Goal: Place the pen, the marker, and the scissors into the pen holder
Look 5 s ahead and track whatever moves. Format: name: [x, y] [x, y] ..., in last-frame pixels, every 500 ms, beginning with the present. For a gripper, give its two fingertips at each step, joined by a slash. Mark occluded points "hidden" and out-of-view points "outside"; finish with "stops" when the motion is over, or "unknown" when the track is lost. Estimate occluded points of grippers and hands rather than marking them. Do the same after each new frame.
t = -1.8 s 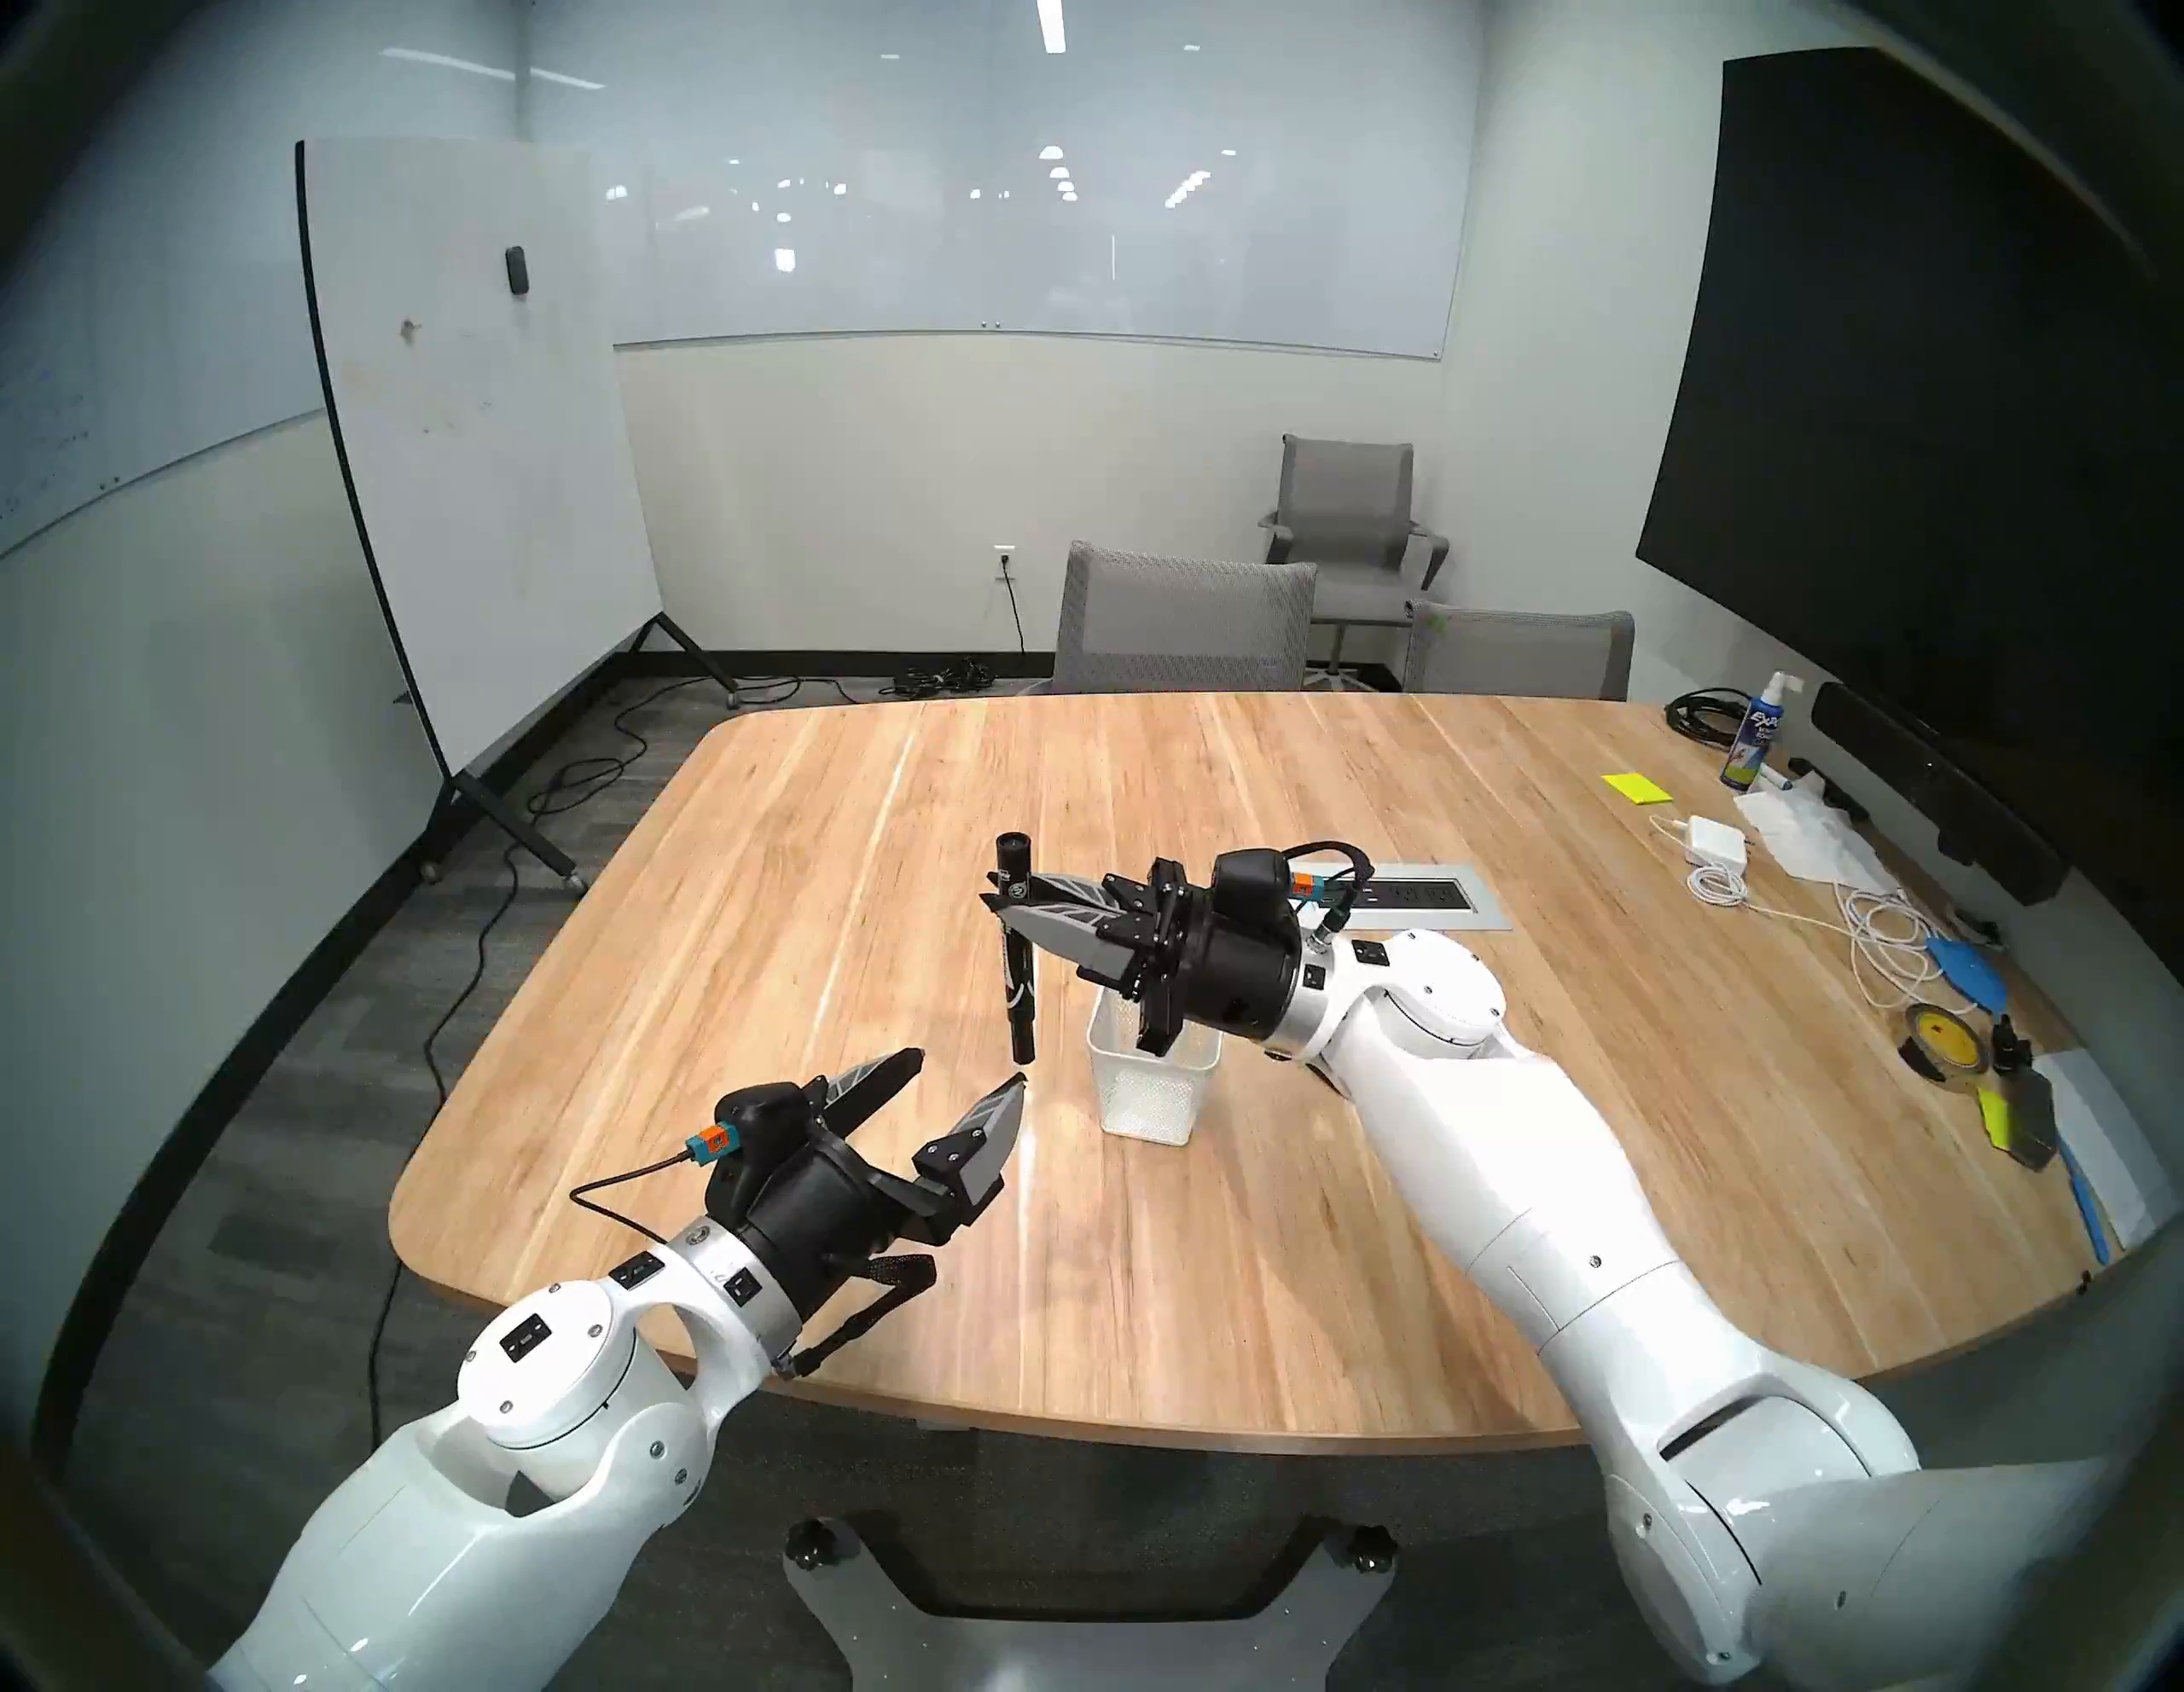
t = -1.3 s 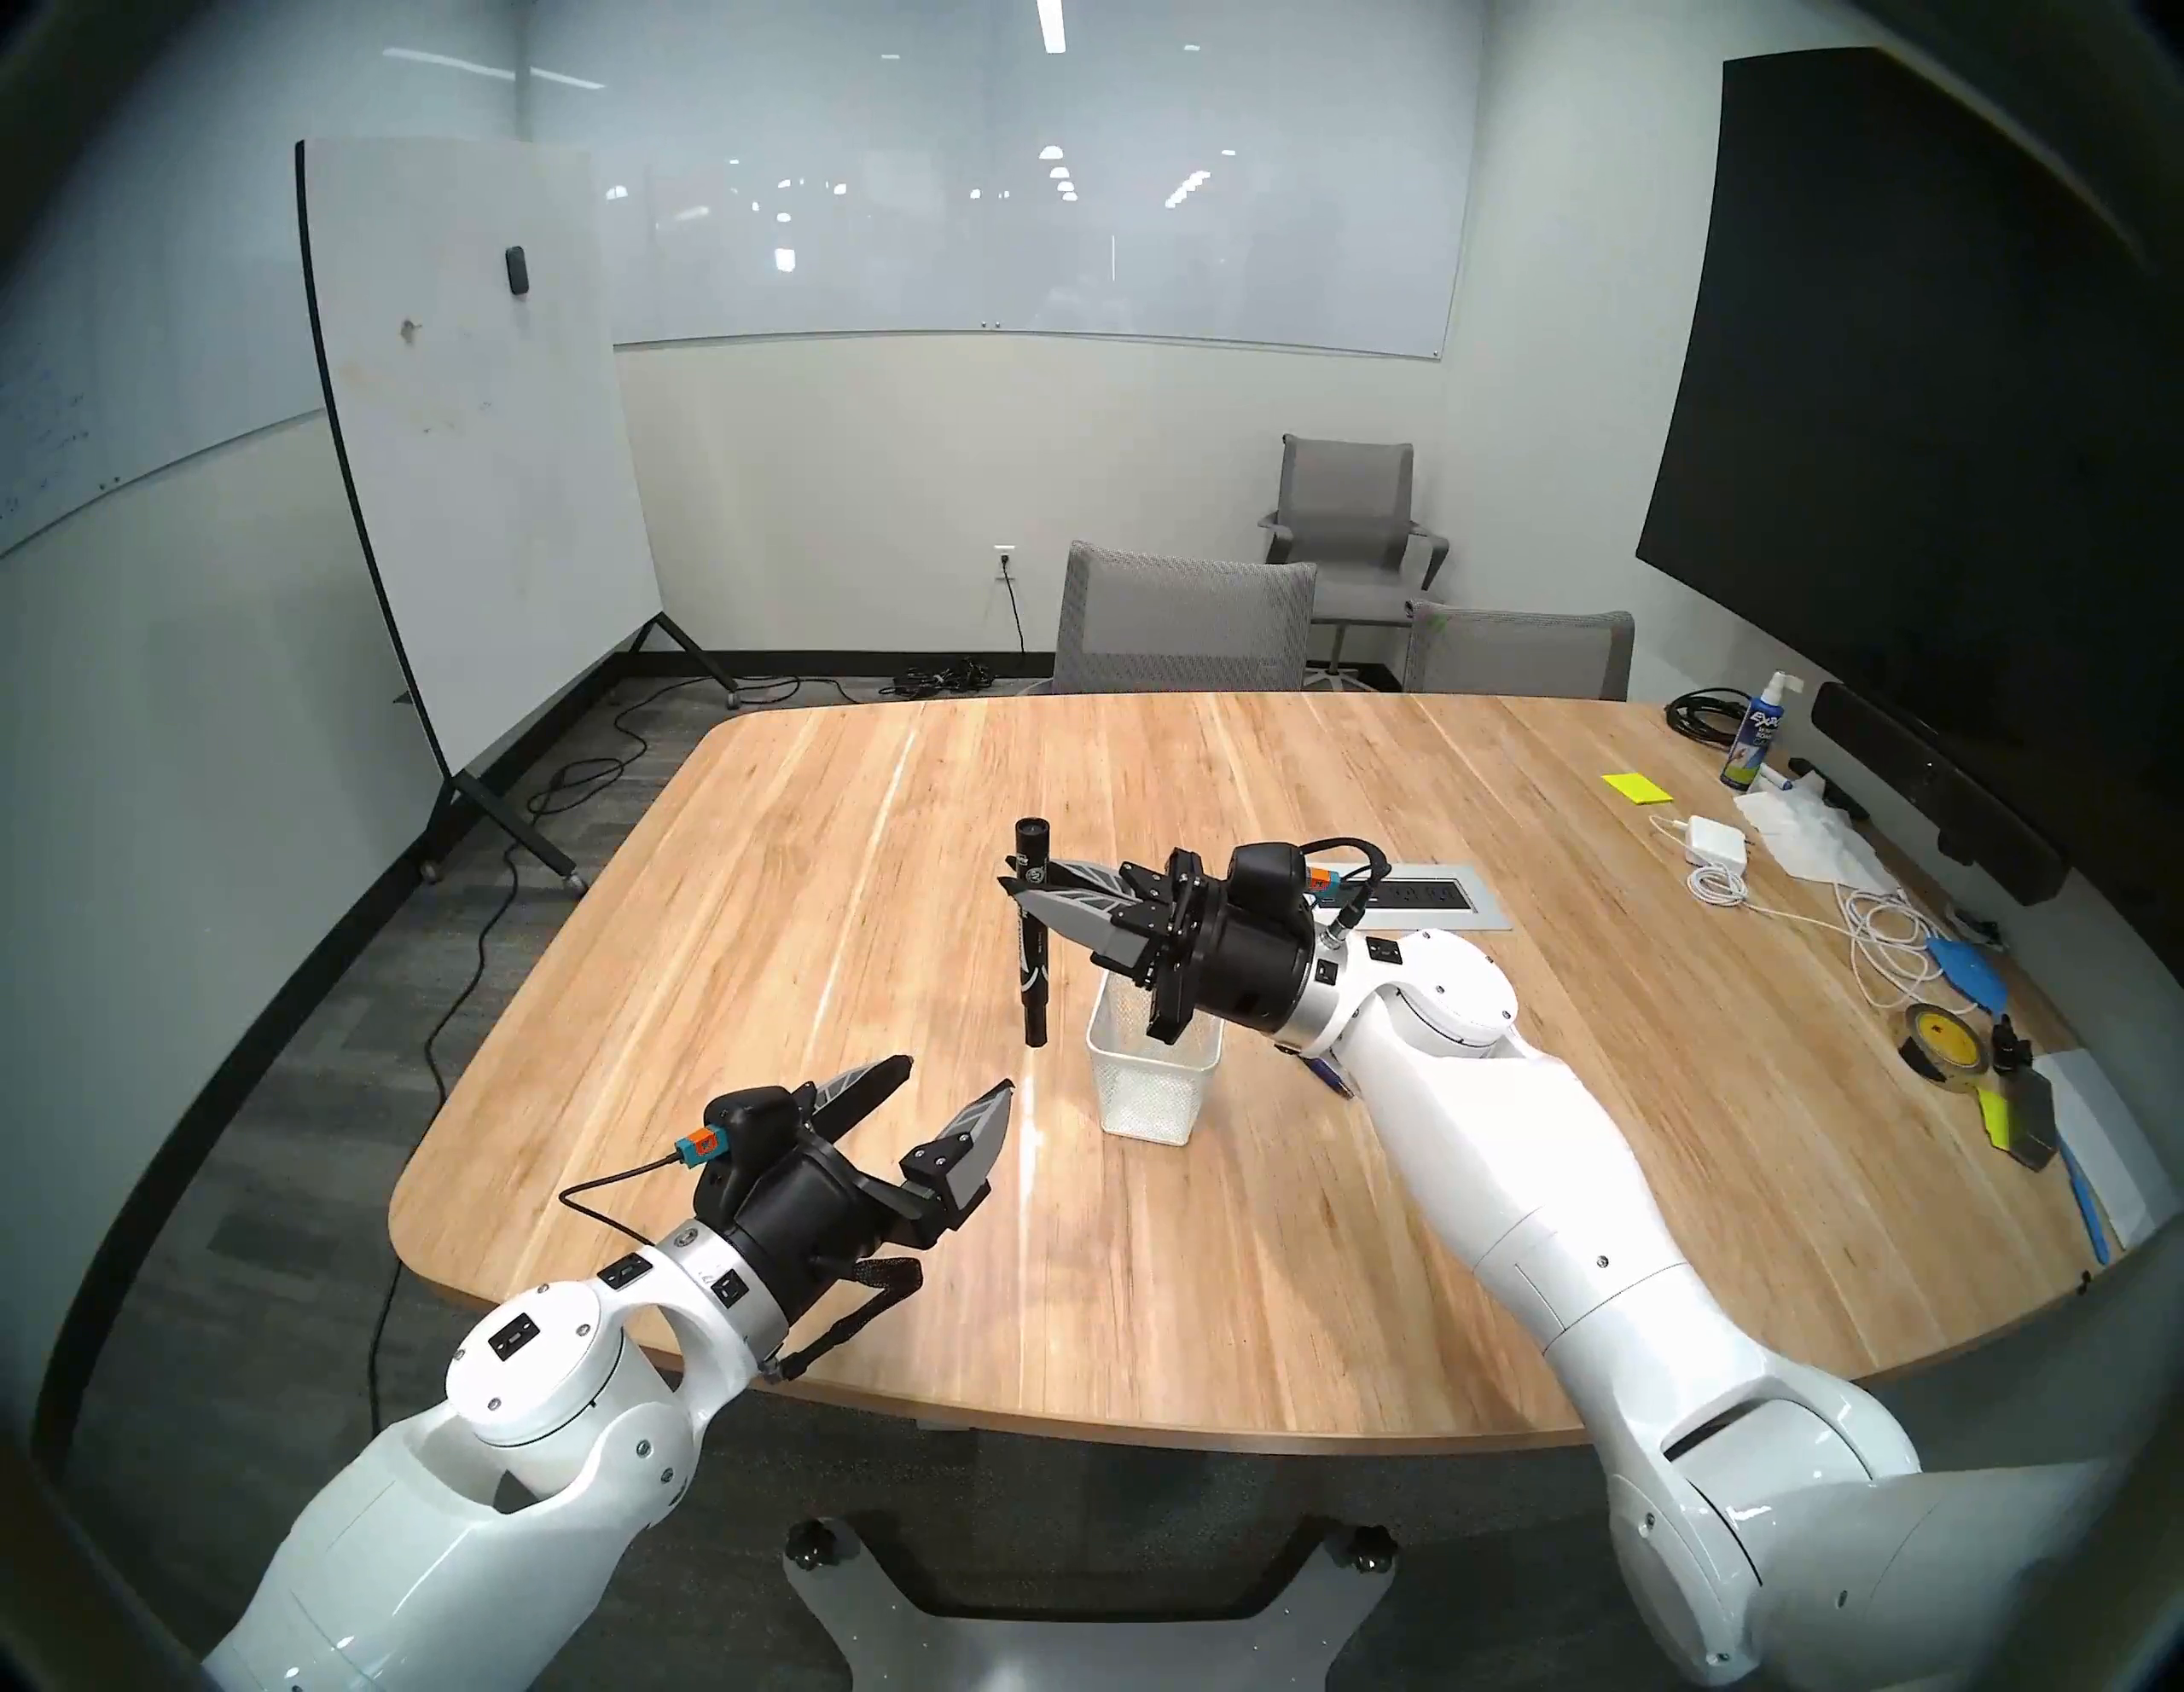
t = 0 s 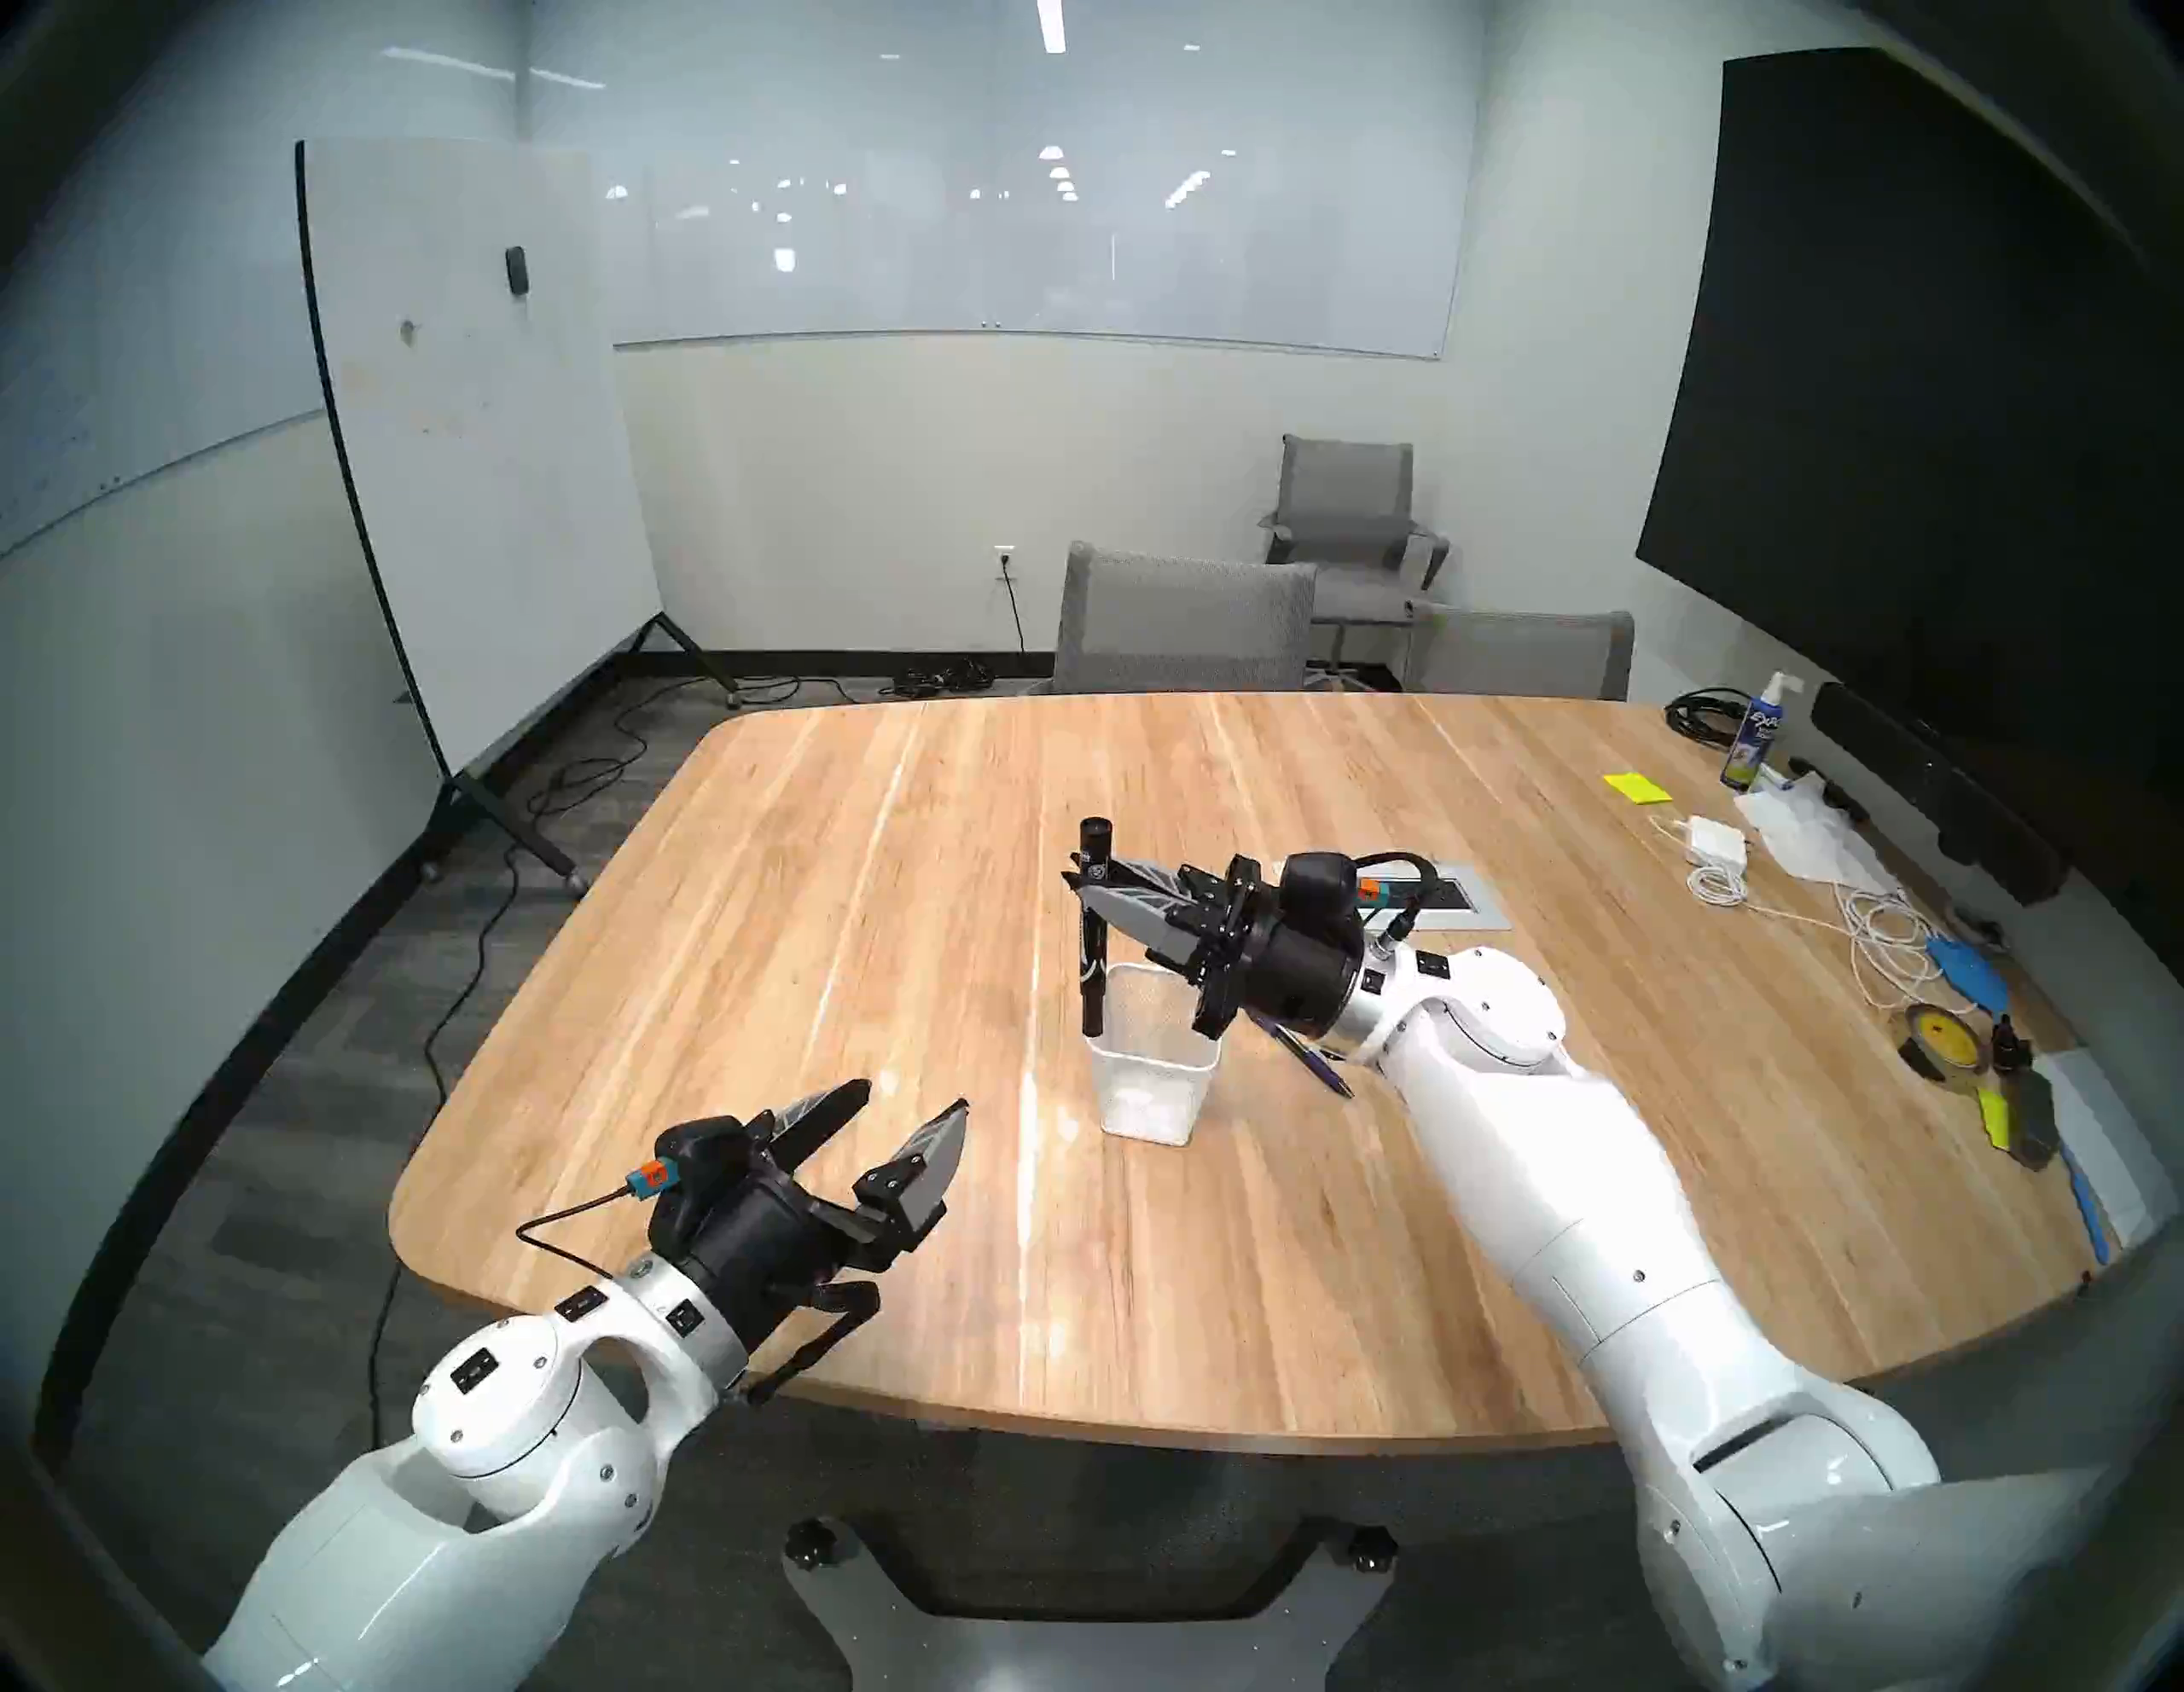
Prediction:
black marker: [1092, 928] [1126, 928] [1143, 942] [1152, 948] [1160, 955] [1172, 976] [1177, 1008] [1179, 1030] [1179, 1058] [1153, 1067] [1136, 1064]
robot's right gripper: [1078, 872]/[1075, 879] [1109, 871]/[1105, 878] [1129, 886]/[1125, 892] [1139, 888]/[1135, 895] [1148, 901]/[1145, 907] [1161, 915]/[1158, 921] [1164, 951]/[1160, 956] [1166, 977]/[1162, 983] [1166, 991]/[1162, 997] [1174, 969]/[1140, 1032] [1200, 925]/[1163, 989]

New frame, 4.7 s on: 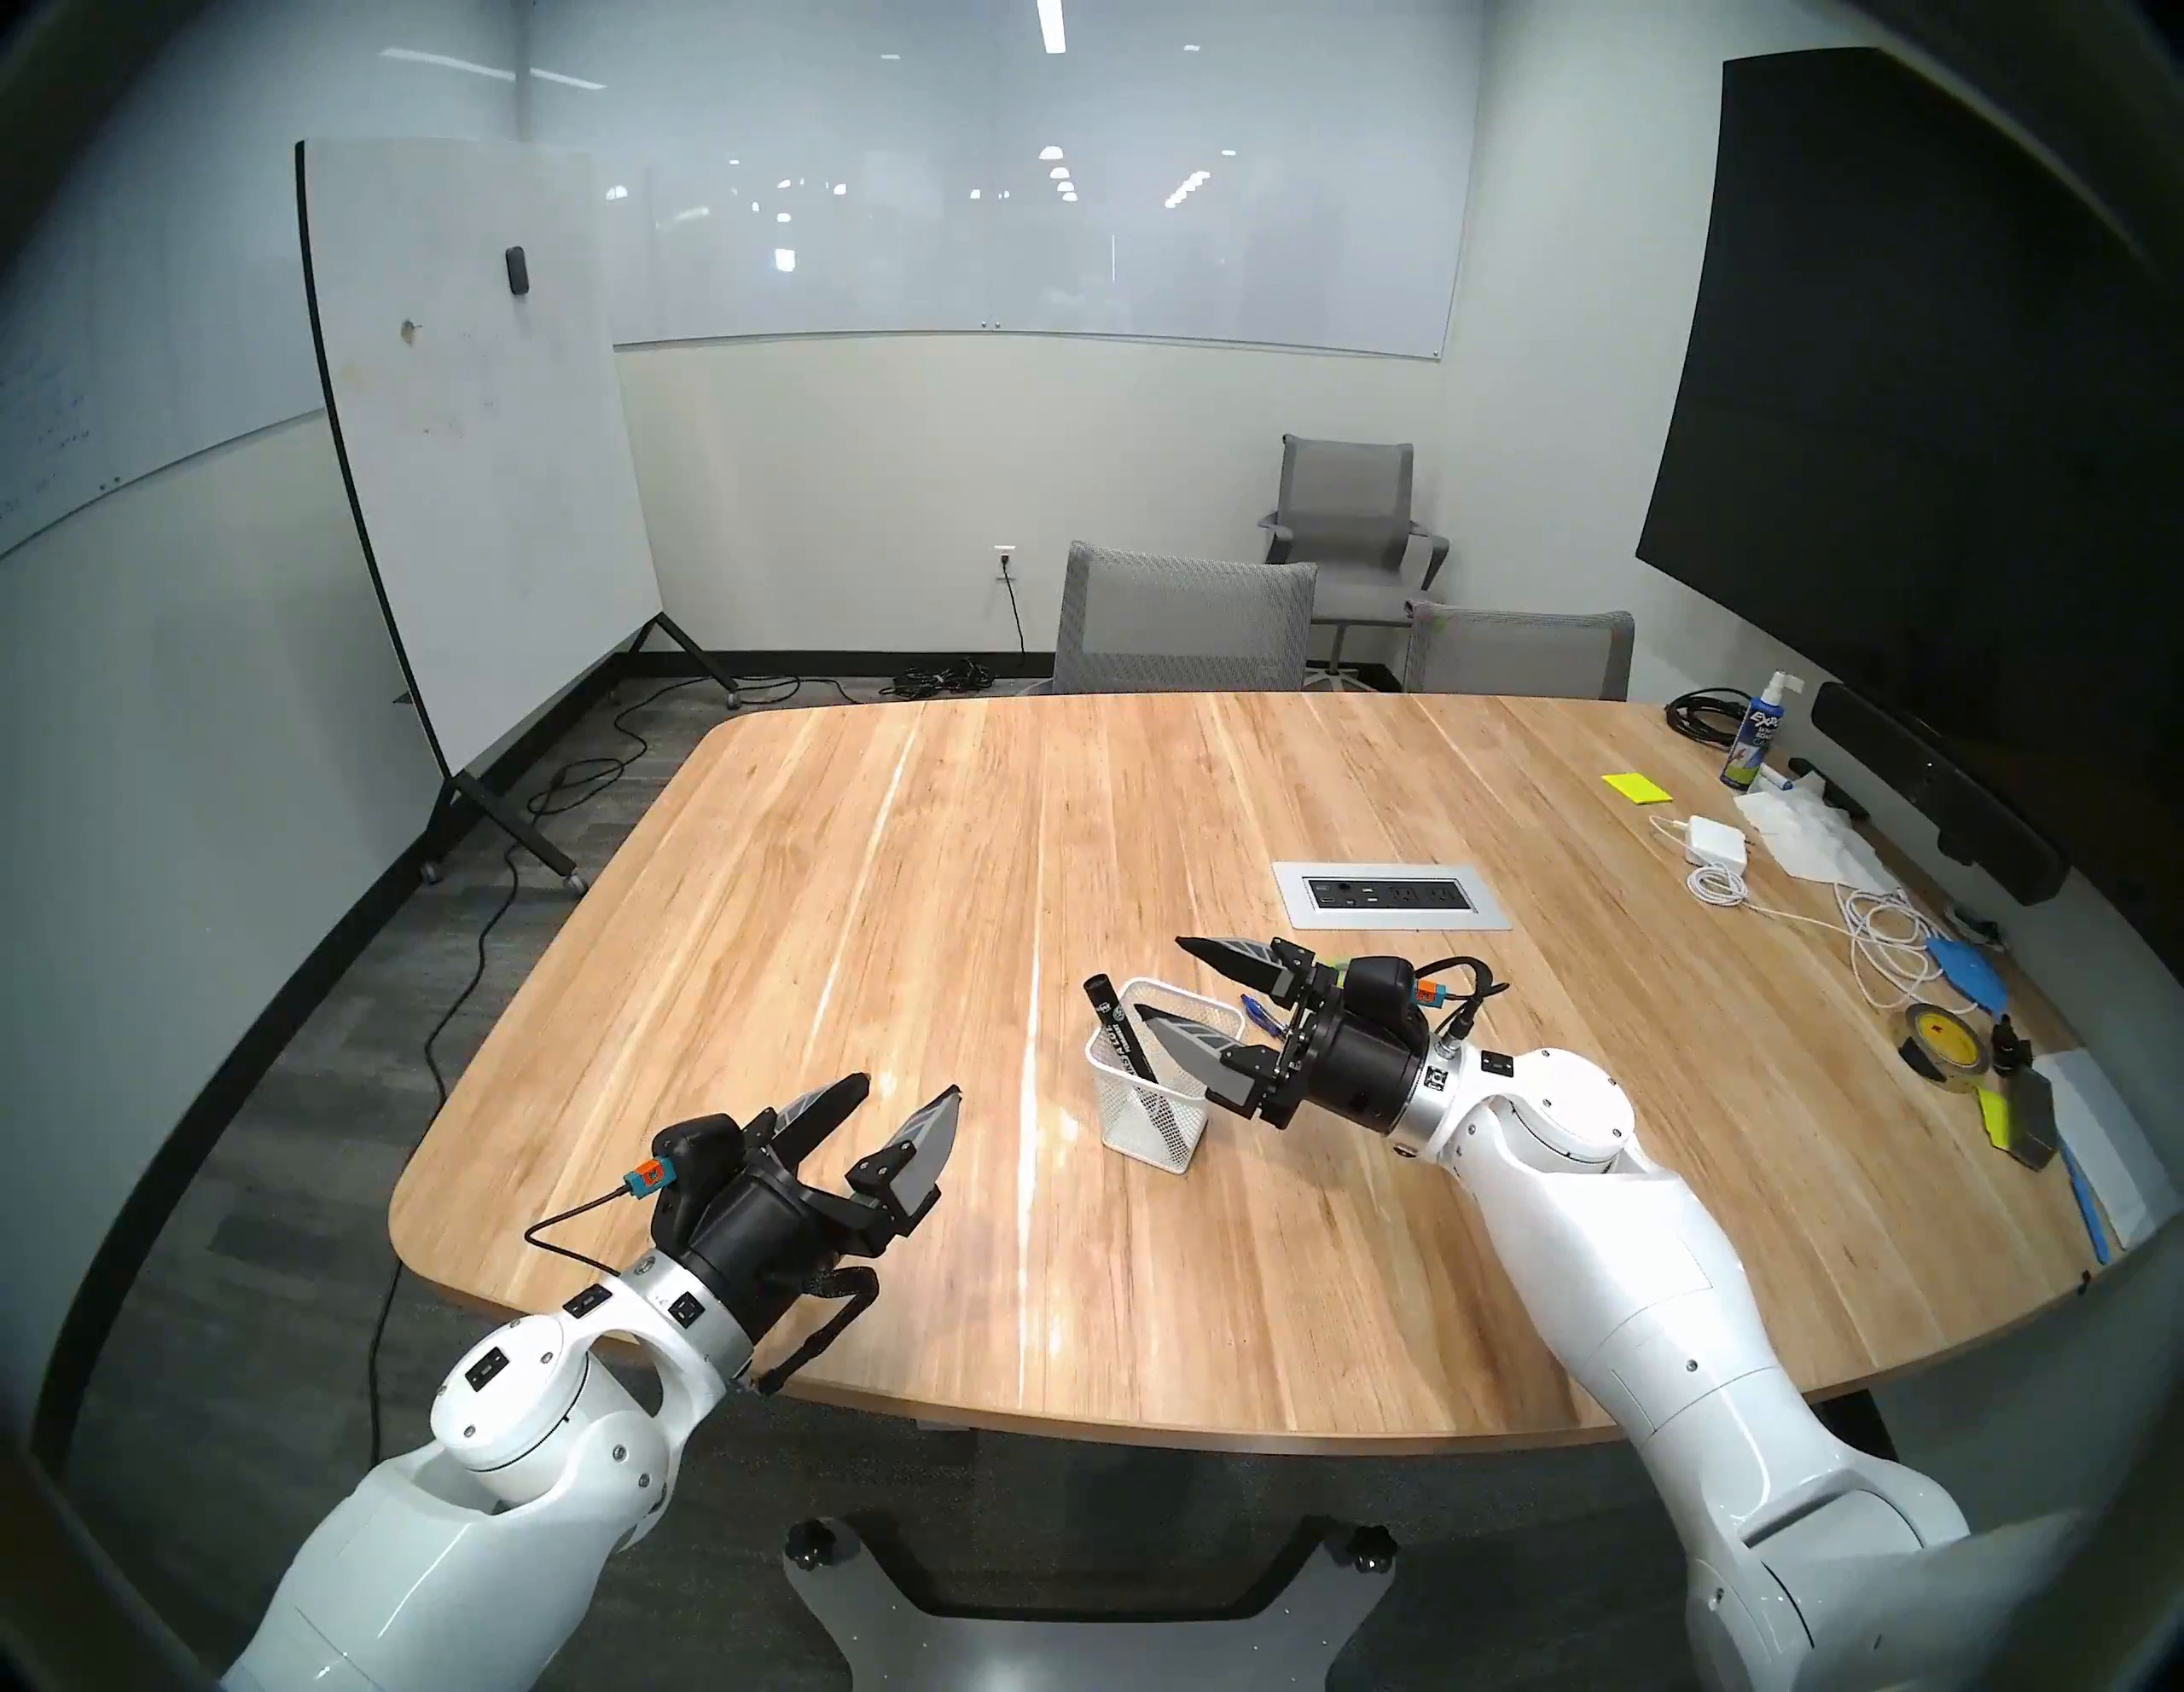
robot's left gripper: [869, 1071]/[951, 1082] [912, 1082]/[1000, 1099] [849, 1026]/[939, 1028] [834, 1016]/[925, 1013] stops
robot's right gripper: [1175, 958]/[1140, 1022] [1218, 926]/[1183, 993] [1283, 925]/[1252, 997] [1350, 923]/[1324, 1001] [1435, 933]/[1417, 1001] [1407, 948]/[1388, 1017] [1417, 948]/[1394, 1017] [1418, 961]/[1394, 1032] [1428, 972]/[1401, 1040] stops

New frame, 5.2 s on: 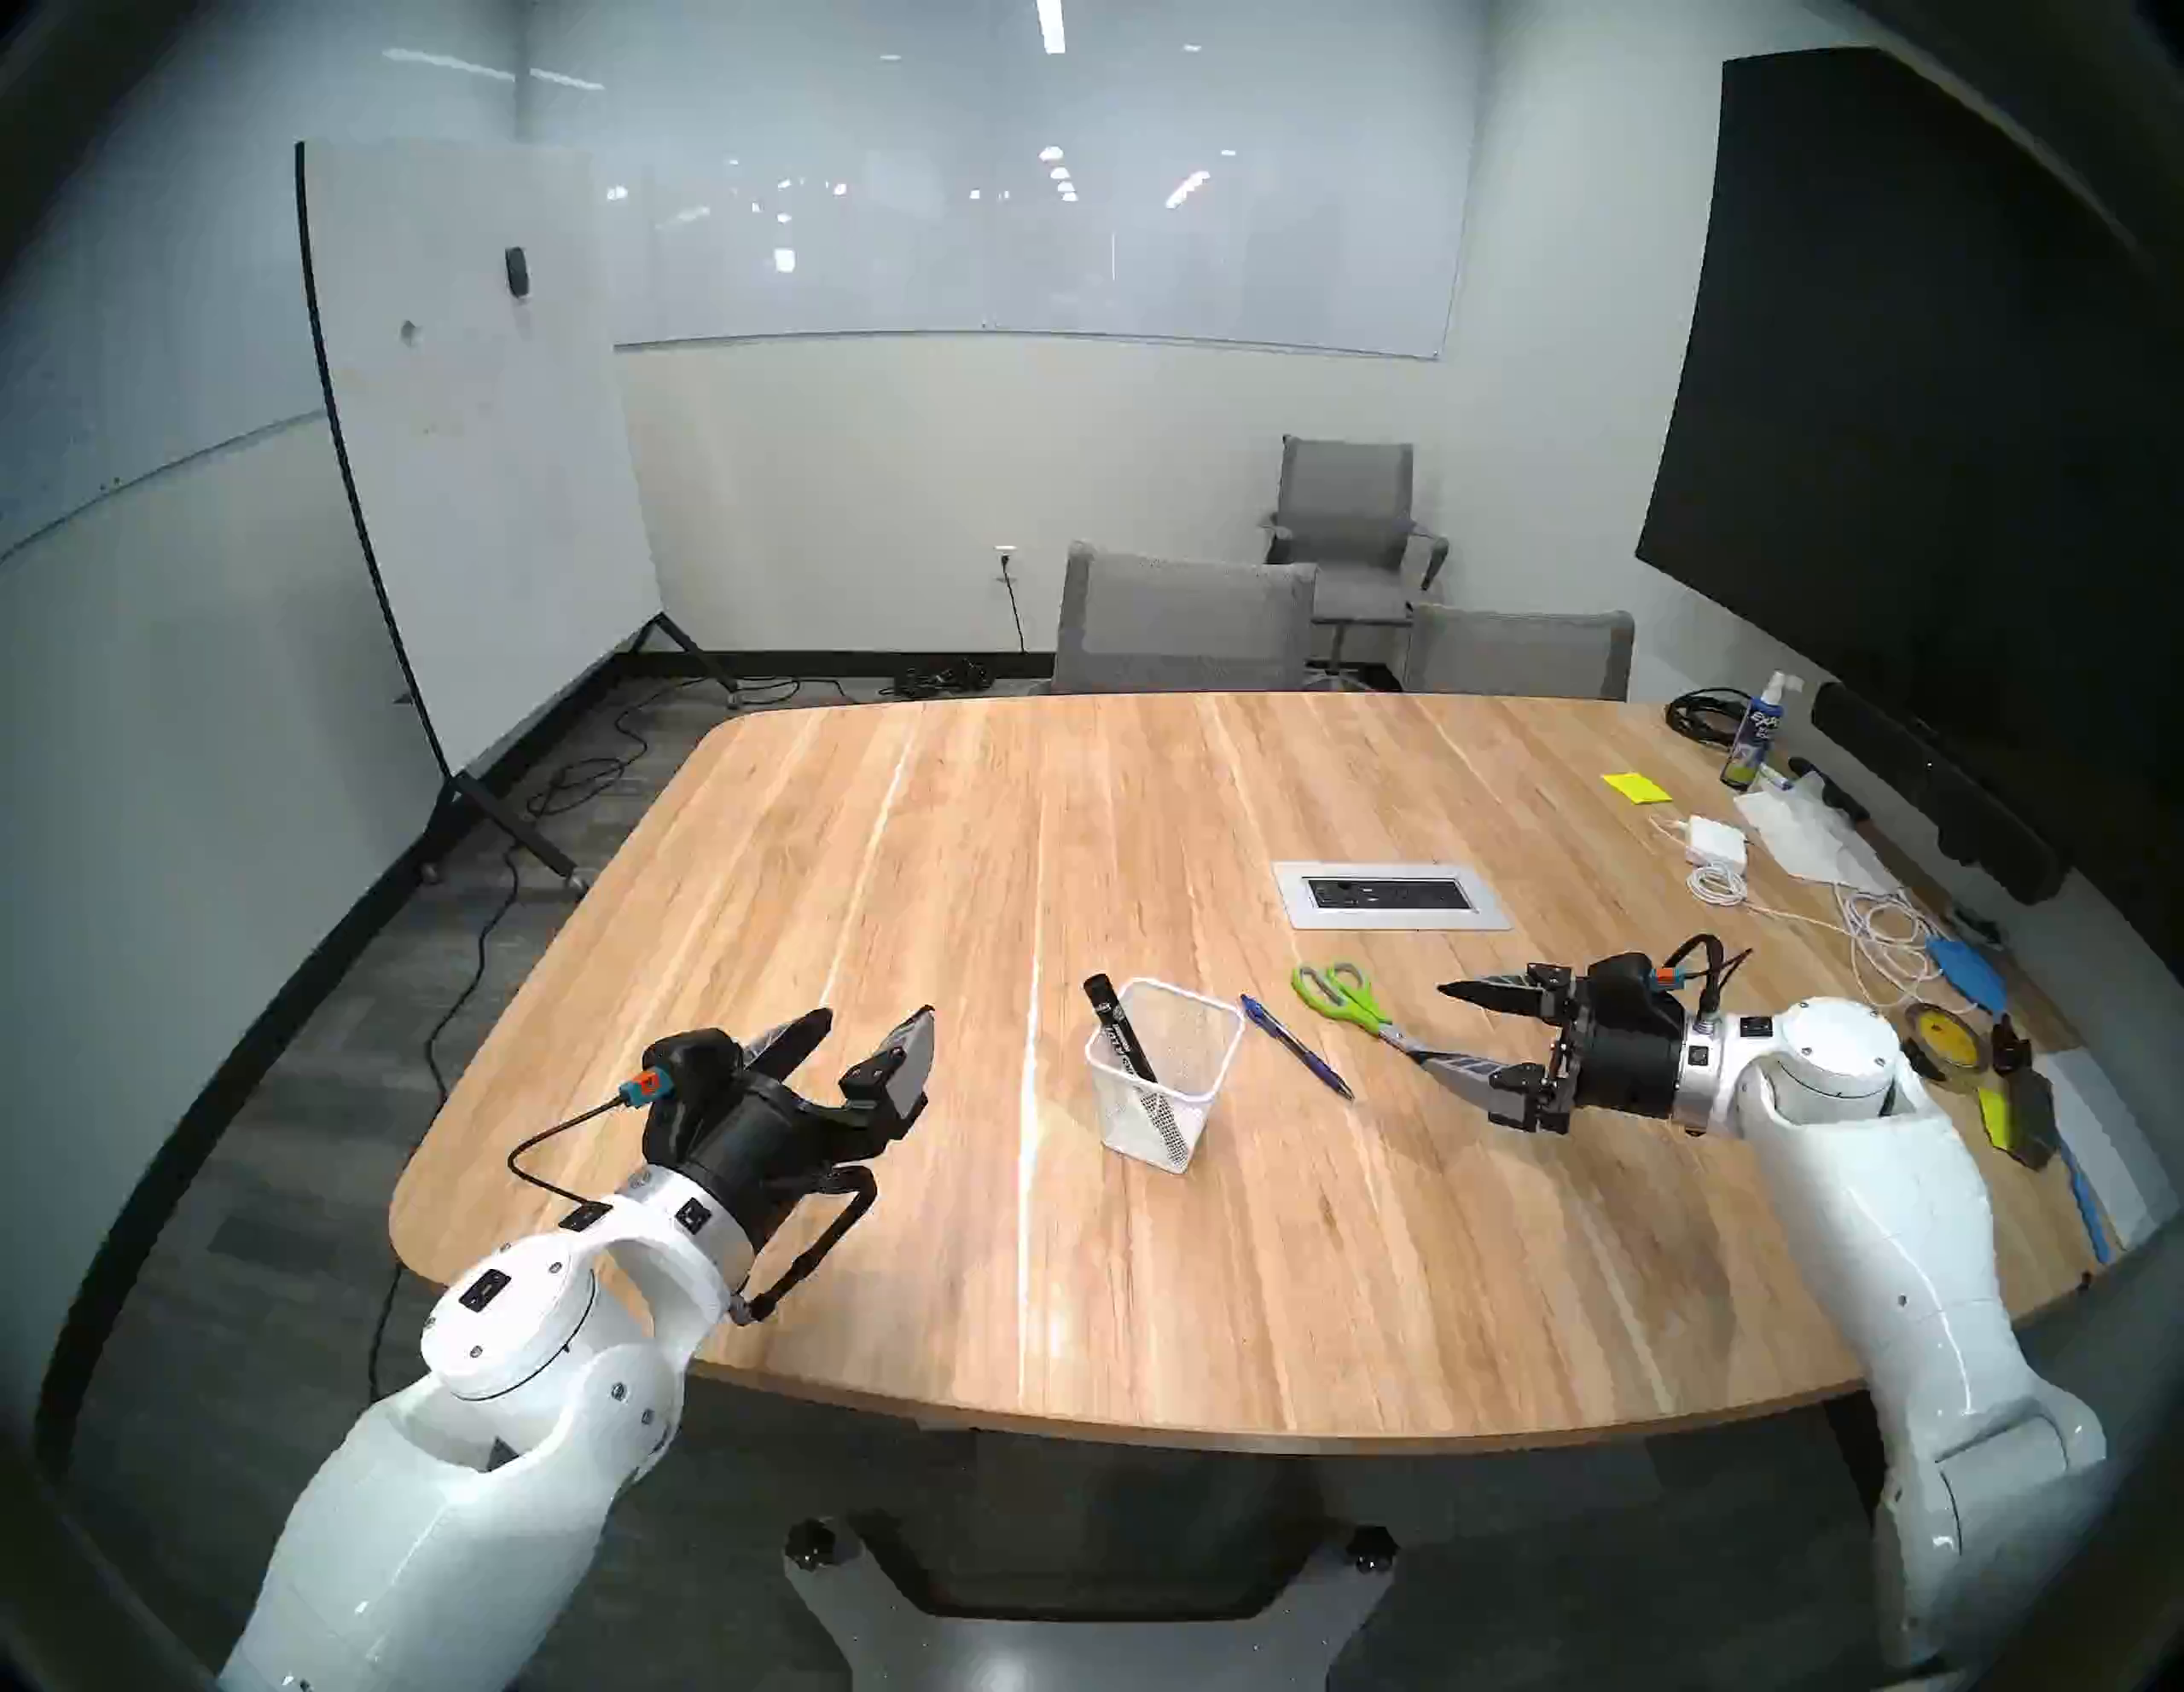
robot's right gripper: [1443, 991]/[1415, 1054] [1443, 1005]/[1416, 1066] [1436, 1000]/[1407, 1059] [1442, 996]/[1411, 1052] [1439, 992]/[1412, 1048] [1436, 995]/[1412, 1052] [1421, 1014]/[1402, 1072] [1427, 1017]/[1409, 1075] [1418, 1022]/[1403, 1081] [1413, 1031]/[1402, 1092] [1413, 1038]/[1403, 1101]

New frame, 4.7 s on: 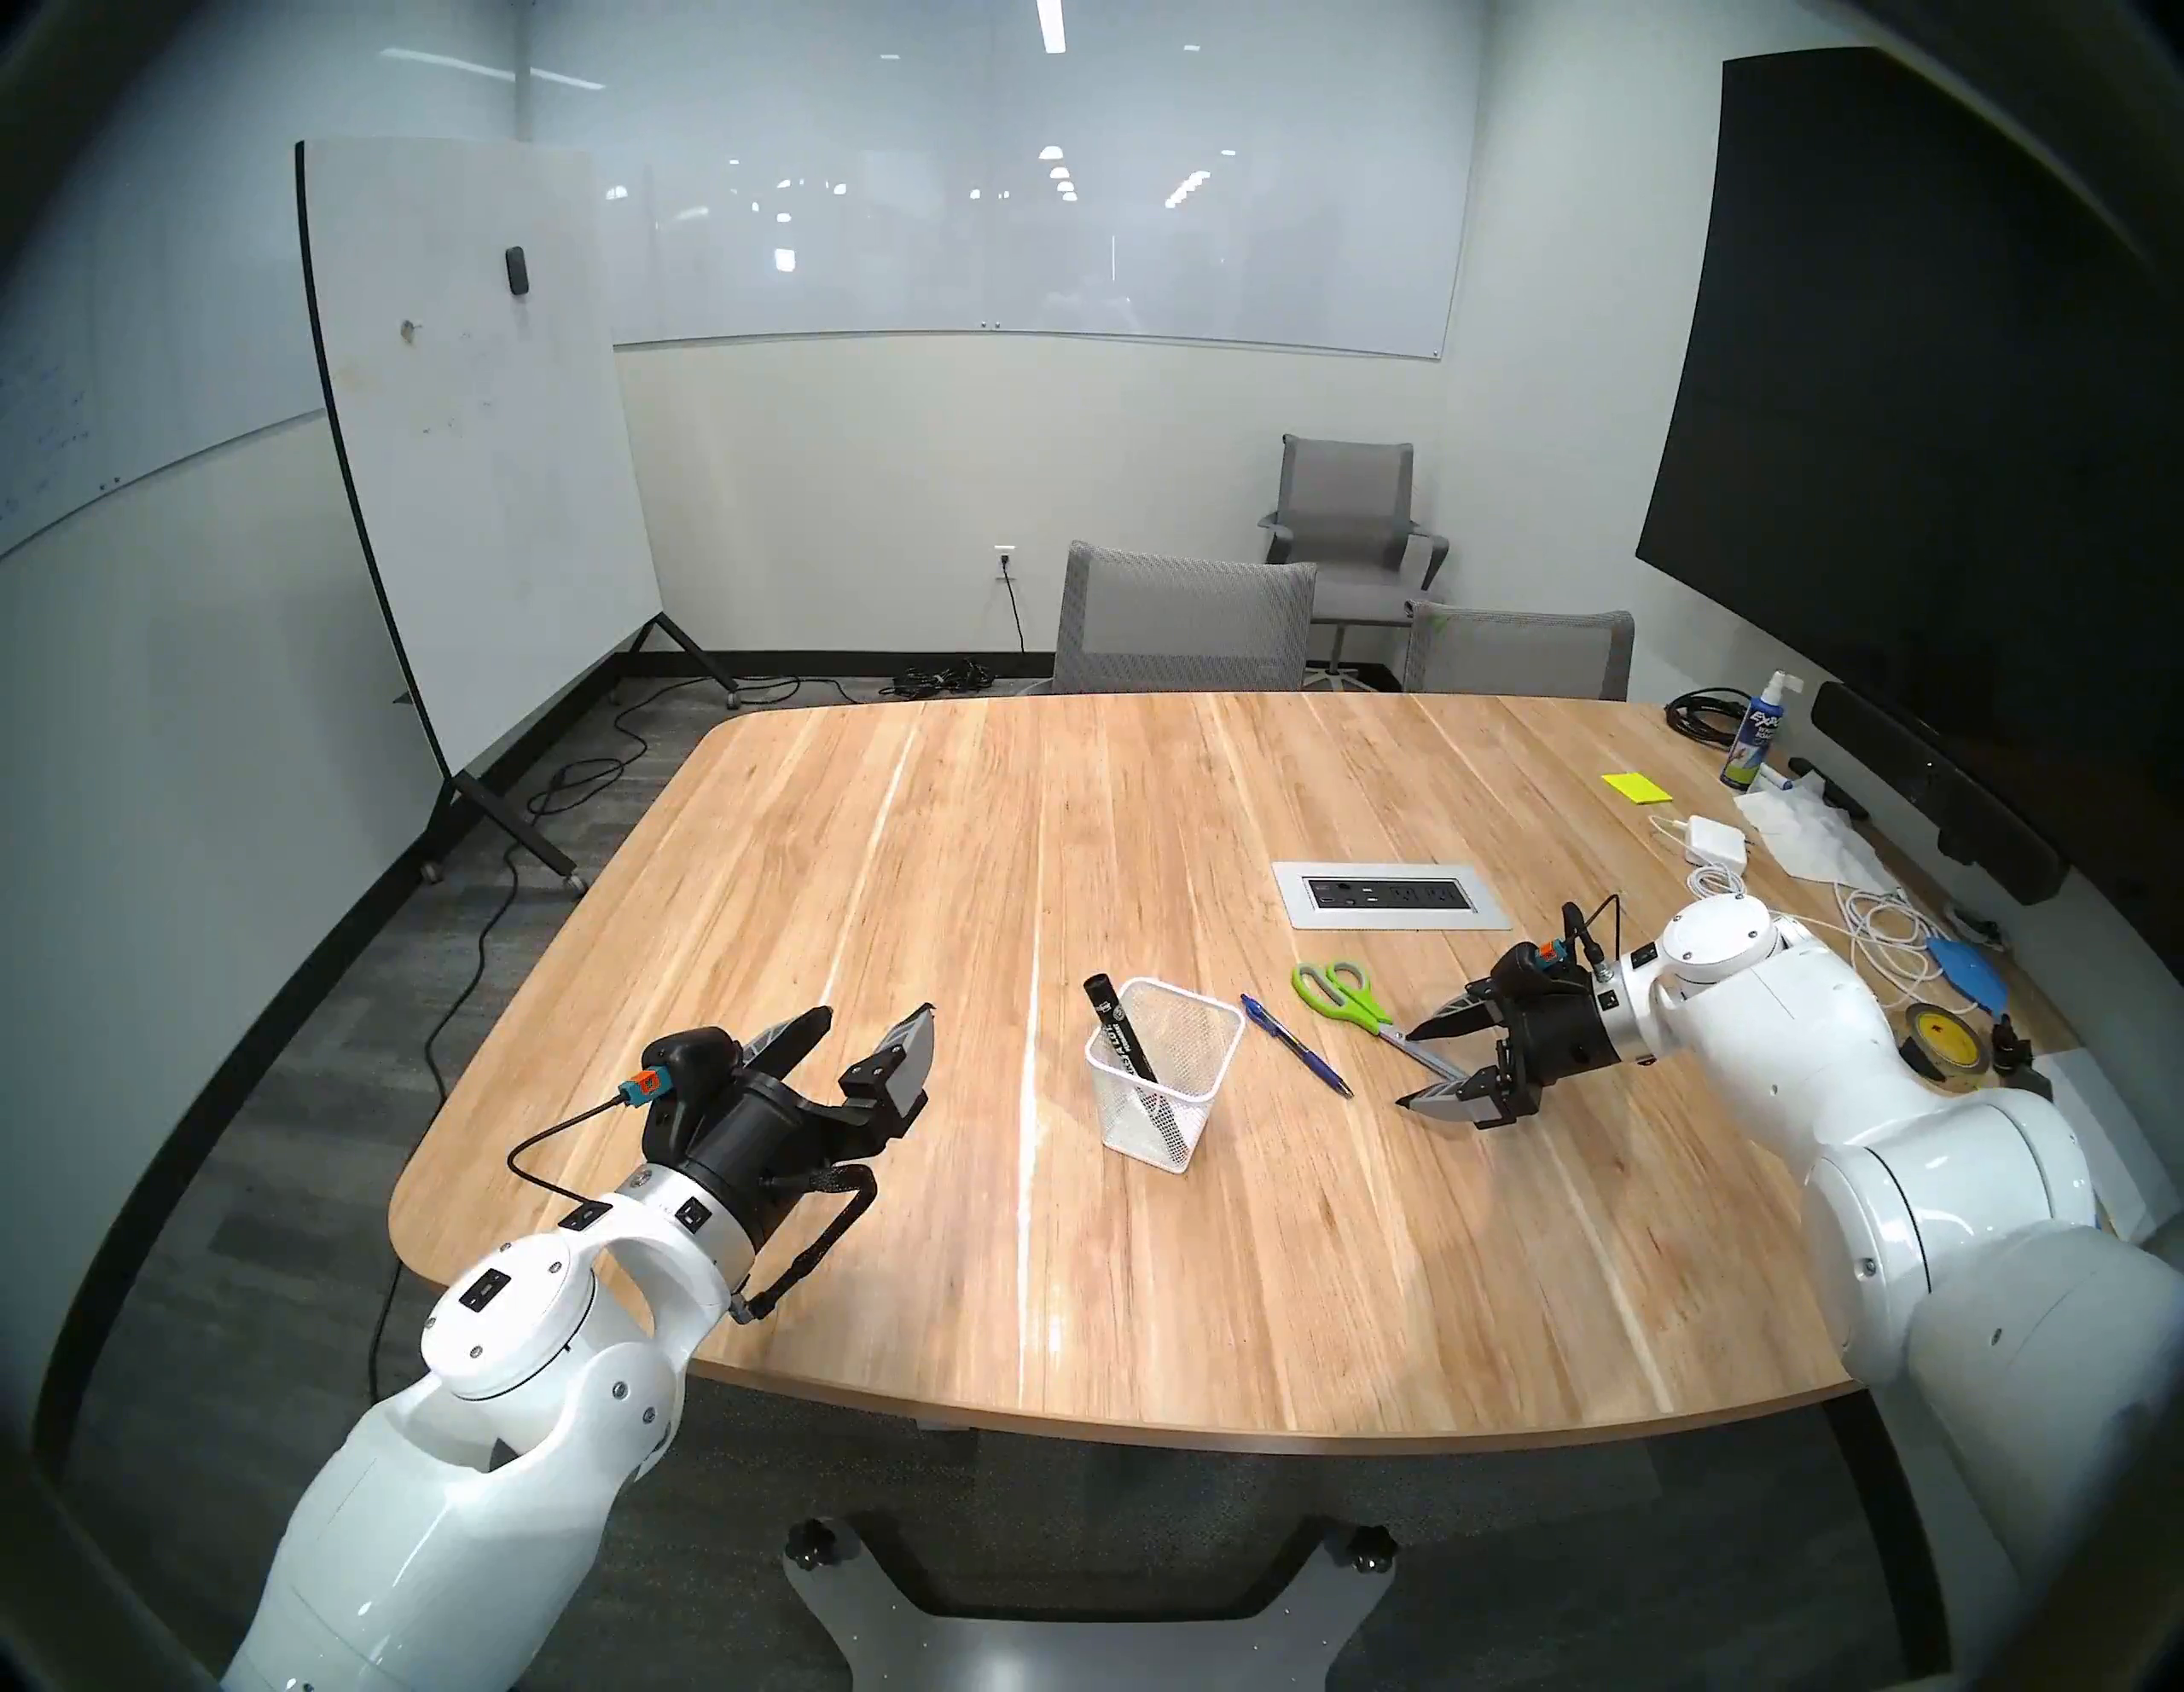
blue pen: [1297, 1044] [1297, 1044] [1297, 1044] [1297, 1044] [1297, 1044] [1297, 1044] [1297, 1044] [1297, 1044] [1290, 1047] [1256, 1061] [1256, 1061]
robot's right gripper: [1413, 1037]/[1403, 1098] [1410, 1035]/[1400, 1098] [1408, 1020]/[1396, 1084] [1415, 1001]/[1401, 1064] [1412, 1018]/[1398, 1081] [1398, 1036]/[1396, 1047] [1407, 1030]/[1401, 1060] [1402, 1012]/[1389, 1076] [1375, 1024]/[1363, 1087] [1367, 1049]/[1366, 1056] [1373, 1056]/[1372, 1063]

